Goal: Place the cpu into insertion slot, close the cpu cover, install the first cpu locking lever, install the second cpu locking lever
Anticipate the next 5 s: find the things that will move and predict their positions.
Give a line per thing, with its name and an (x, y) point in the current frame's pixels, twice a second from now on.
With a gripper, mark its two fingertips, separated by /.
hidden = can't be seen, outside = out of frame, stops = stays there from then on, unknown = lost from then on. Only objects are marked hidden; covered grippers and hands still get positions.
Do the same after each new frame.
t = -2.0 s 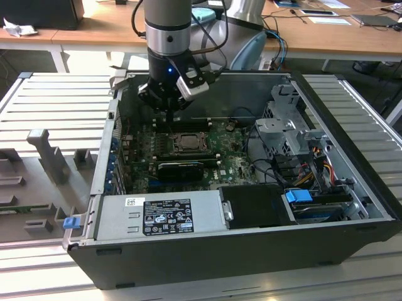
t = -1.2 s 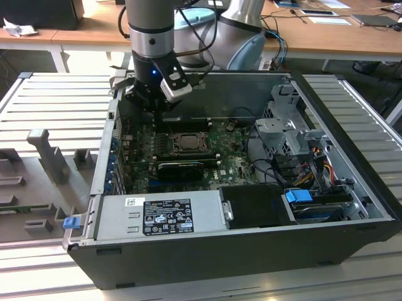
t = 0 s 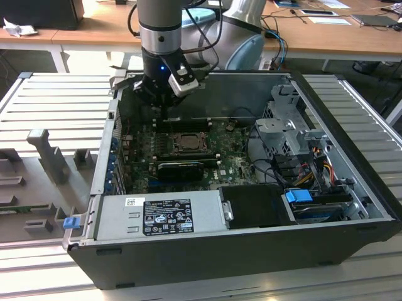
first metal CPU locking lever: (171, 127) (172, 126) (176, 126) (183, 128) stops
gripper: (163, 119)/(163, 119) (168, 119)/(167, 119) (170, 119)/(170, 119) (173, 119)/(172, 119) (180, 117)/(180, 117) (180, 117)/(180, 117) (180, 117)/(180, 117) (181, 118)/(180, 118) (182, 118)/(182, 118) (184, 120)/(183, 120) (185, 122)/(185, 122)

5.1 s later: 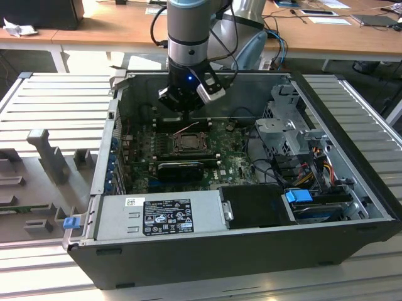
gripper: (185, 122)/(185, 122) (187, 124)/(187, 124) (189, 125)/(189, 125) (190, 126)/(190, 126) (192, 127)/(192, 127) (194, 127)/(194, 127) (194, 129)/(194, 129) stops

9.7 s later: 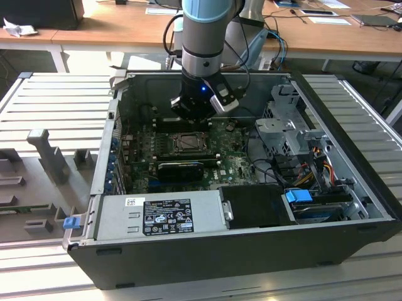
gripper: (196, 130)/(196, 130) (196, 130)/(196, 130) (196, 127)/(196, 127) (196, 129)/(196, 129) (196, 130)/(196, 130) (197, 132)/(197, 132) (197, 134)/(197, 134) (197, 133)/(197, 133) (198, 133)/(197, 133) (198, 138)/(198, 138) (198, 142)/(198, 142)

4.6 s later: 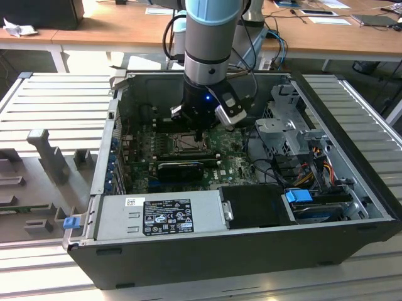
gripper: (198, 139)/(198, 139) (198, 143)/(198, 143) (198, 147)/(198, 147) (195, 146)/(195, 146) (191, 145)/(190, 145) (187, 146)/(186, 146) (185, 147)/(185, 147) (185, 148)/(184, 148) (184, 149)/(184, 149) (180, 149)/(180, 149) (179, 151)/(179, 151)

